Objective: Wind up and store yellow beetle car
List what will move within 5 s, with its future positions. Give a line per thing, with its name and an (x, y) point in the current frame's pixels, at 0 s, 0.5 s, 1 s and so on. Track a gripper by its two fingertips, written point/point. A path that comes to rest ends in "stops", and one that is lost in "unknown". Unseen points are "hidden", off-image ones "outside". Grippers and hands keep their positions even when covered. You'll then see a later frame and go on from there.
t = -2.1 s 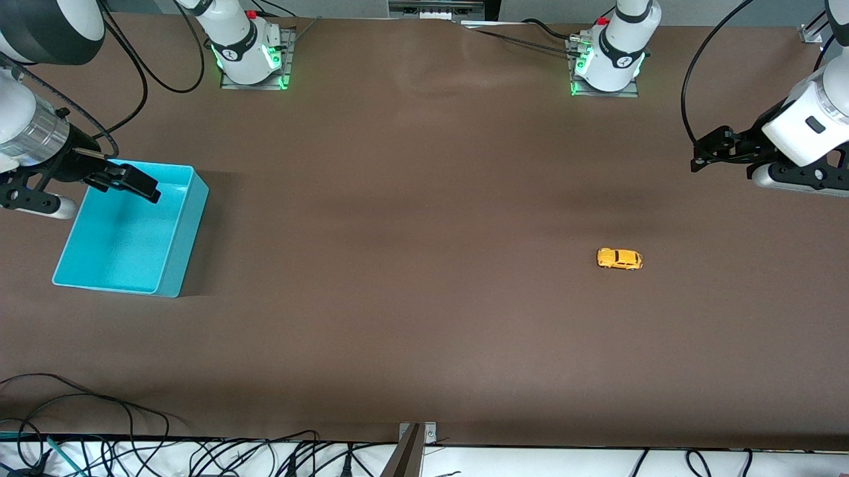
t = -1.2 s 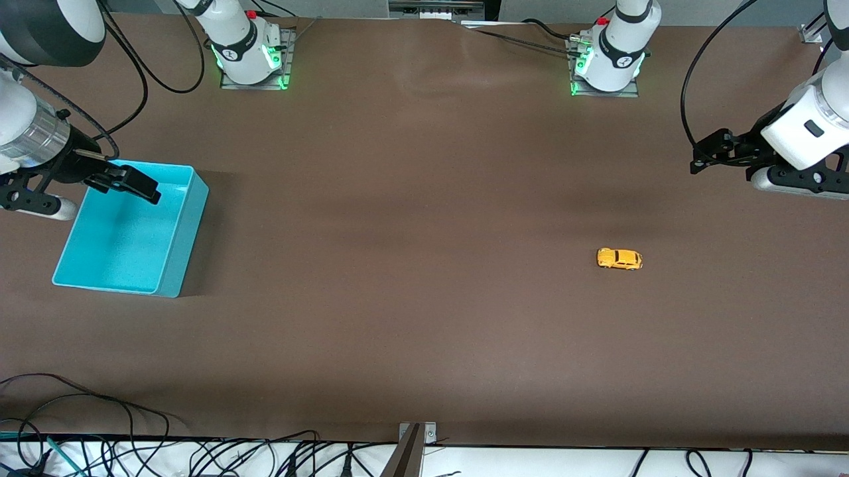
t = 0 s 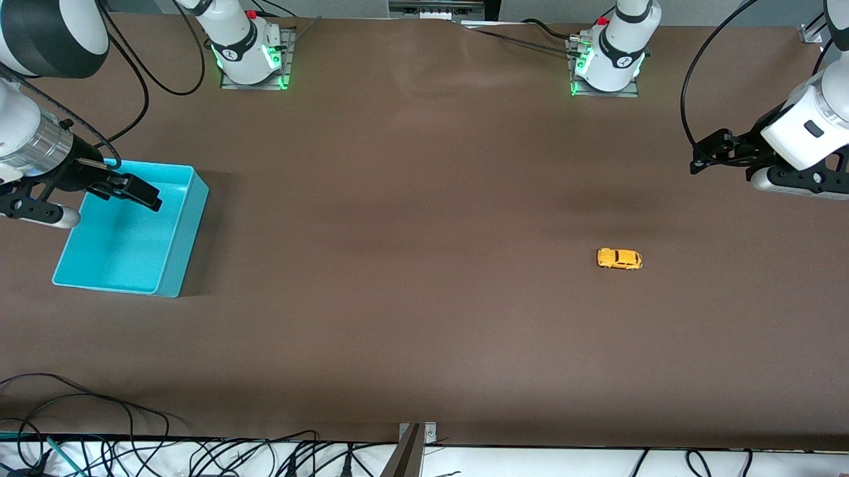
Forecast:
robot's left gripper: (694, 168)/(745, 175) (694, 168)/(745, 175) (694, 168)/(745, 175) (694, 168)/(745, 175) (691, 167)/(742, 173) (677, 168)/(726, 180) (656, 189)/(694, 216) (653, 212)/(675, 248) (638, 237)/(644, 274) (626, 238)/(628, 272) (623, 241)/(624, 274)
robot's right gripper: (111, 196)/(156, 206) (112, 200)/(156, 210) (112, 200)/(156, 211) (111, 203)/(156, 213) (111, 203)/(156, 214) (101, 204)/(146, 215) (101, 204)/(145, 215) (105, 205)/(148, 217) (115, 212)/(158, 223) (121, 216)/(164, 227) (123, 217)/(166, 227)

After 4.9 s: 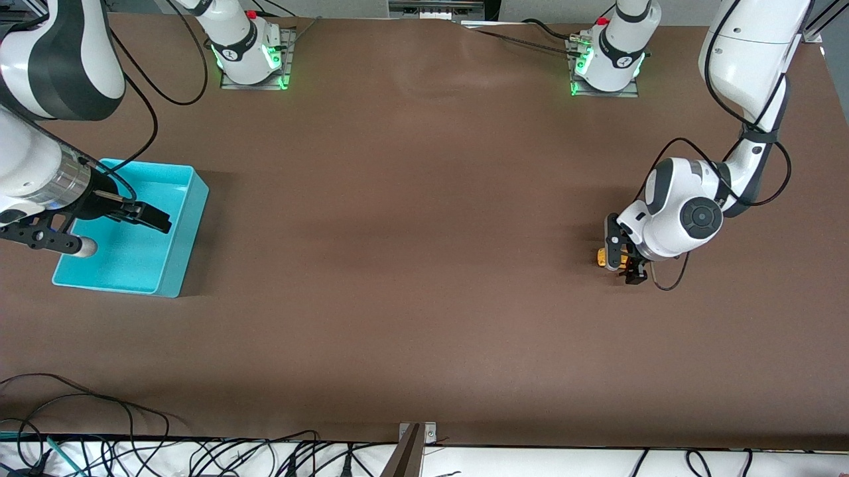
yellow toy beetle car: (620, 258) (620, 258) (620, 258) (636, 257) (673, 254) (685, 253) (661, 249) (636, 246) (595, 241) (435, 229) (299, 223)
robot's left gripper: (623, 241)/(624, 274) (622, 248)/(622, 269) (622, 250)/(622, 266) (639, 251)/(639, 267) (677, 248)/(677, 264) (691, 246)/(692, 262) (699, 244)/(700, 260) (703, 237)/(703, 262) (707, 234)/(703, 271) (705, 216)/(708, 257) (713, 191)/(728, 233)

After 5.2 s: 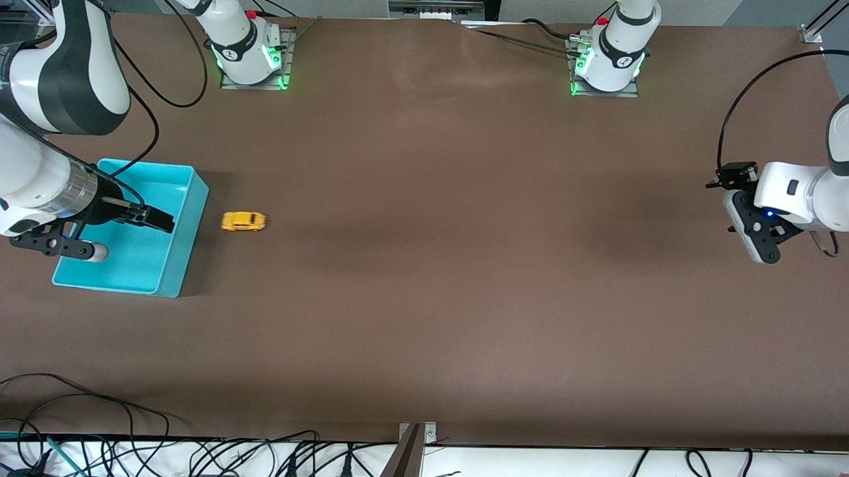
yellow toy beetle car: (243, 221) (234, 221) (226, 221) (224, 221) (224, 224) (224, 227) (222, 229) (198, 226) (143, 222) (123, 222) (134, 225)
robot's left gripper: (712, 185)/(732, 225) (700, 172)/(734, 207) (667, 153)/(711, 176) (682, 153)/(733, 169) (691, 136)/(745, 146) (687, 138)/(741, 147) (688, 140)/(741, 148) (685, 141)/(738, 148) (685, 142)/(737, 148) (693, 144)/(747, 149) (696, 146)/(750, 151)
robot's right gripper: (126, 219)/(170, 227) (142, 226)/(185, 214) (171, 248)/(197, 217) (199, 240)/(212, 207) (212, 240)/(223, 209) (225, 236)/(230, 220) (225, 239)/(229, 223) (194, 233)/(201, 216) (119, 224)/(128, 207) (121, 234)/(128, 218) (146, 239)/(151, 223)

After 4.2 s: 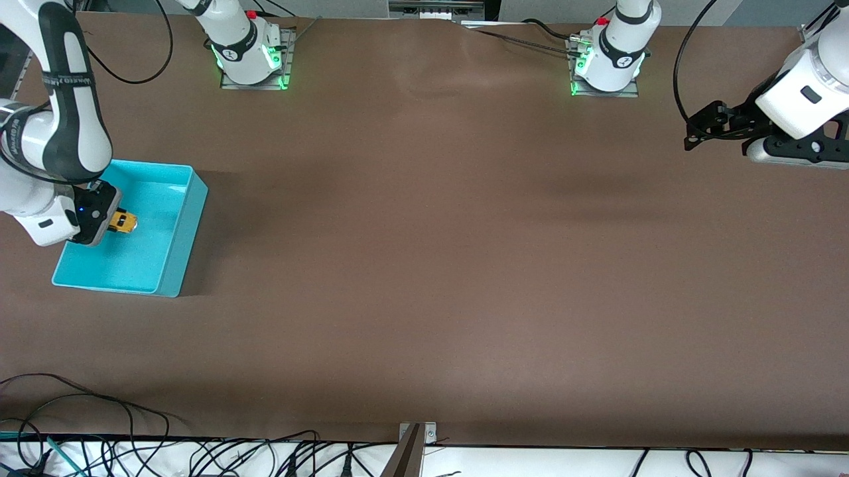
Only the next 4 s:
yellow toy beetle car: (117, 220) (128, 223) (139, 227) (147, 229) stops
robot's right gripper: (113, 228)/(121, 211) (140, 238)/(145, 222) (147, 237)/(152, 221) (149, 238)/(154, 222) (130, 257)/(145, 225) (88, 256)/(120, 227) (78, 217)/(123, 211) (76, 196)/(126, 201) (83, 201)/(132, 208)

